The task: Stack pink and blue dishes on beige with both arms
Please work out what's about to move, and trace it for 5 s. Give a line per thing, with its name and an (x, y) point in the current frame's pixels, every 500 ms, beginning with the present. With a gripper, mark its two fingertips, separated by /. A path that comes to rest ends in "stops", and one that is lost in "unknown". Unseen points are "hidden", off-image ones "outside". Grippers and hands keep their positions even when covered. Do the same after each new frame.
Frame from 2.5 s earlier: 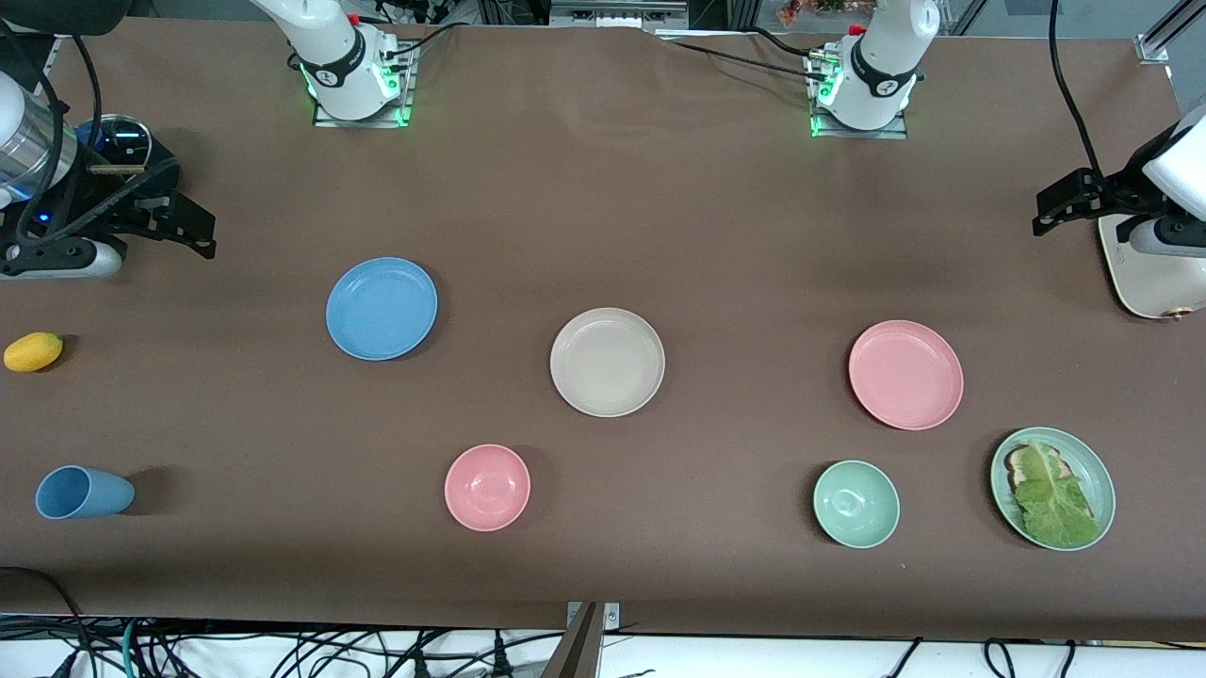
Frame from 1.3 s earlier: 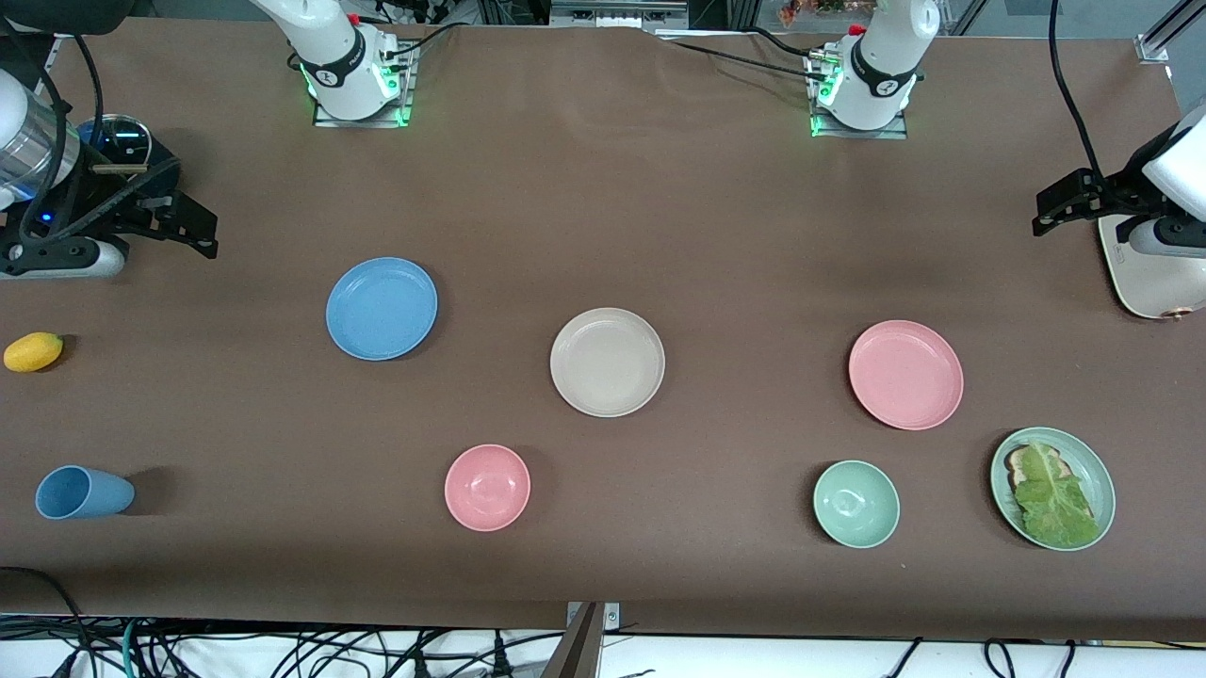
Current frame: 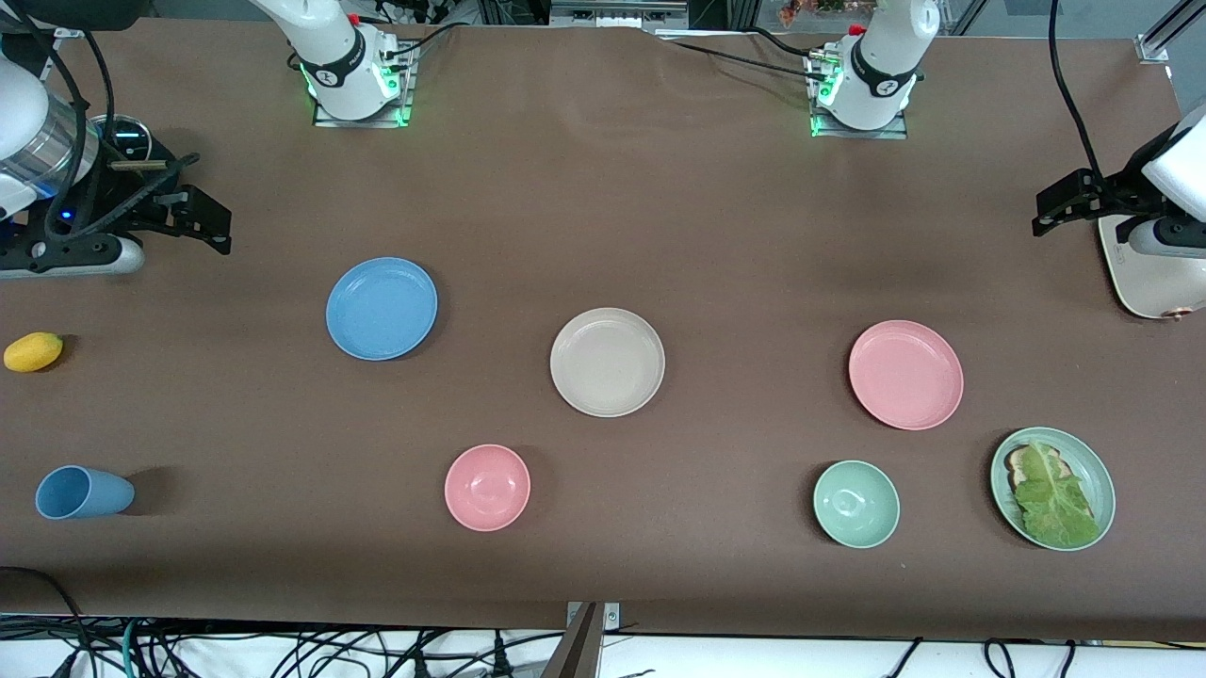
robot's left gripper: (1037, 228)/(1114, 234) (1037, 228)/(1114, 234) (1041, 228)/(1118, 234) (1036, 228)/(1114, 234) (1035, 228)/(1112, 235) (1034, 228)/(1112, 235) (1032, 232)/(1108, 238) (1034, 234)/(1110, 240) (1022, 265)/(1094, 270) (993, 299)/(1056, 302) (952, 367)/(1005, 368)

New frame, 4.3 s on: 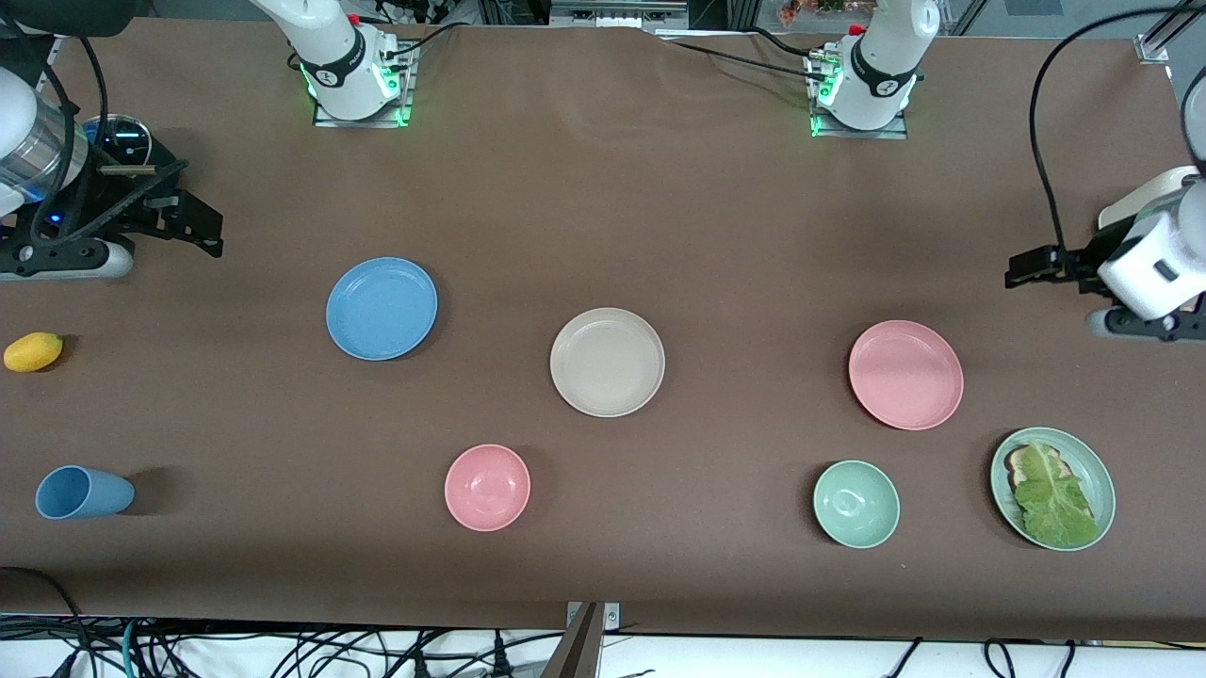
pink plate: (904, 375) (904, 375) (904, 375) (904, 375) (904, 374) (903, 370) (895, 369) (862, 367) (798, 361) (730, 356) (647, 355)
robot's left gripper: (1007, 282)/(1075, 287) (964, 347)/(1019, 349) (946, 378)/(996, 379) (945, 367)/(993, 366) (946, 364)/(965, 364) (949, 366)/(955, 366) (948, 367)/(952, 367) (925, 361)/(928, 361) (874, 349)/(878, 349) (779, 337)/(783, 336) (702, 339)/(705, 338)
robot's right gripper: (136, 253)/(216, 250) (130, 255)/(209, 255) (131, 255)/(210, 256) (149, 262)/(225, 259) (202, 293)/(269, 289) (248, 309)/(308, 305) (291, 321)/(342, 317) (296, 319)/(345, 315) (302, 322)/(347, 320) (314, 323)/(338, 322) (320, 323)/(333, 322)

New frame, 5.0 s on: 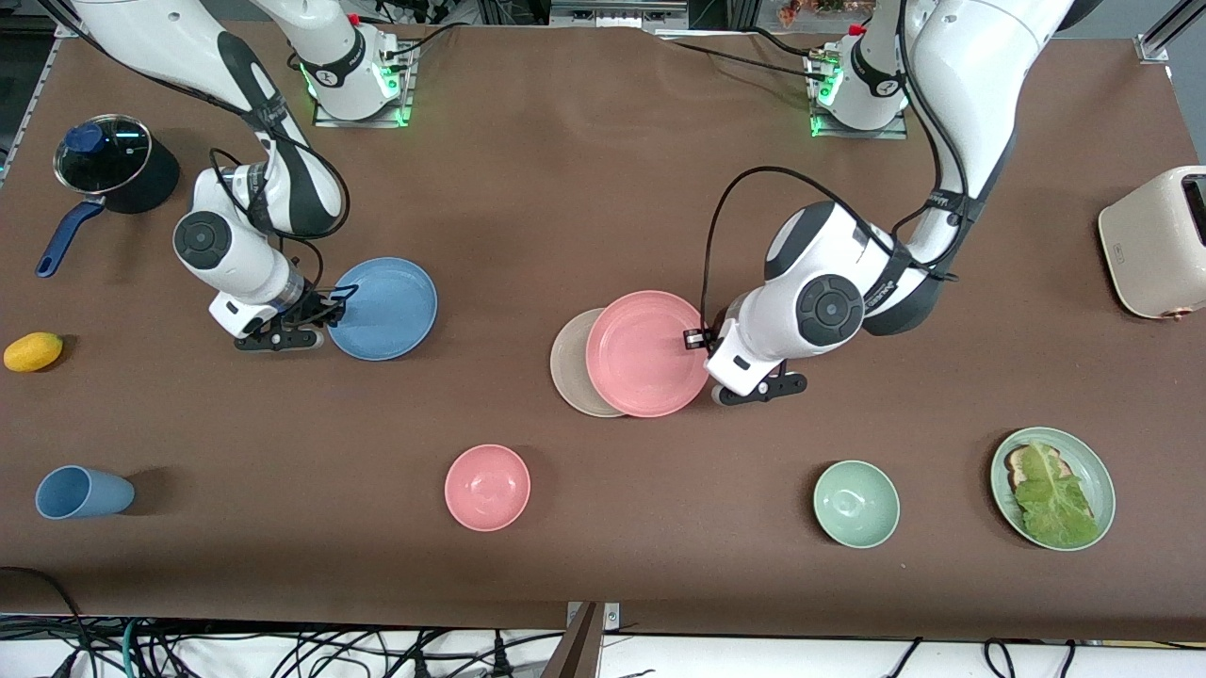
pink plate: (648, 354) (635, 363) (623, 365) (613, 361) stops
blue plate: (383, 309) (381, 314) (385, 316) (409, 319) (472, 326) (548, 332) (608, 337) (617, 345) (614, 348) stops
robot's left gripper: (705, 338)/(708, 337) (673, 346)/(676, 346) (678, 355)/(681, 355) (663, 348)/(674, 347) (681, 371)/(728, 363) (747, 386)/(799, 375) (832, 391)/(884, 377) (886, 392)/(940, 379) (959, 362)/(1018, 360) (1001, 289)/(1068, 287) (1025, 246)/(1099, 244)
robot's right gripper: (320, 323)/(333, 322) (324, 322)/(327, 321) (320, 317)/(322, 316) (337, 330)/(340, 329) (403, 325)/(406, 325) (477, 326)/(479, 326) (548, 339)/(551, 339) (554, 345)/(557, 345) (554, 350)/(556, 349) (549, 350)/(562, 349) (536, 357)/(567, 353)

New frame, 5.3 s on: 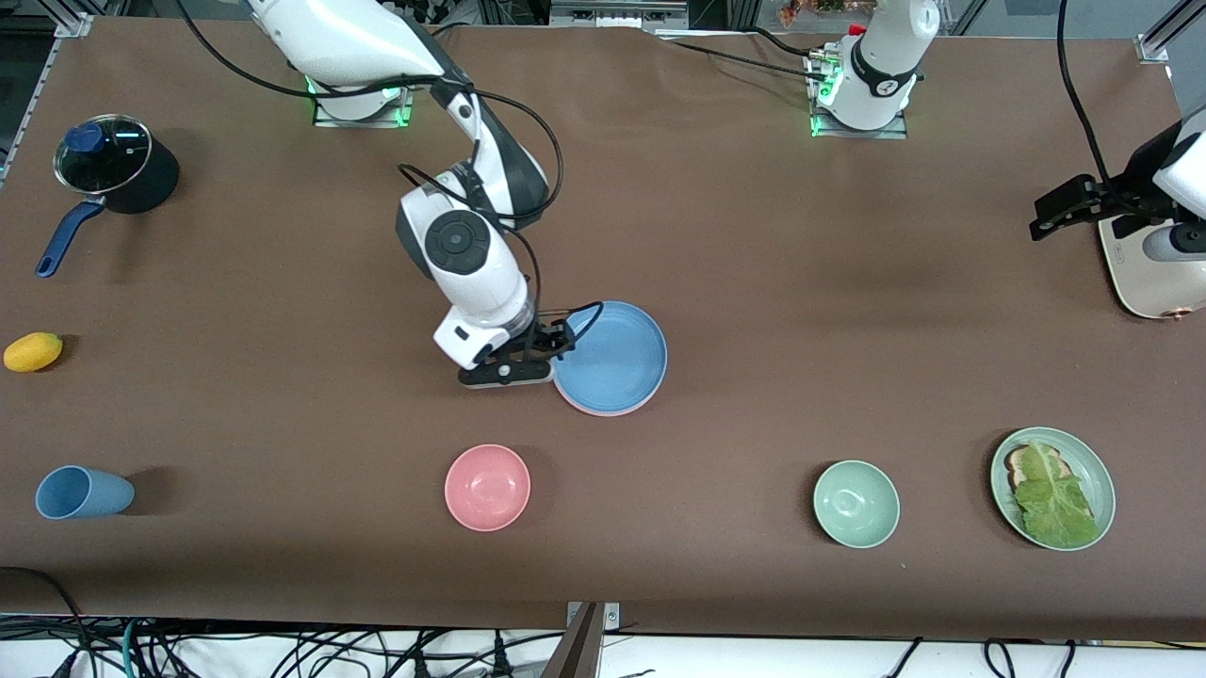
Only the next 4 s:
robot's right gripper: (506, 360)/(557, 355) (411, 370)/(471, 369) (341, 371)/(403, 370) (254, 309)/(324, 306) (154, 226)/(226, 217) (148, 241)/(223, 234) (140, 237)/(217, 230) (126, 236)/(203, 232) (127, 233)/(204, 228)

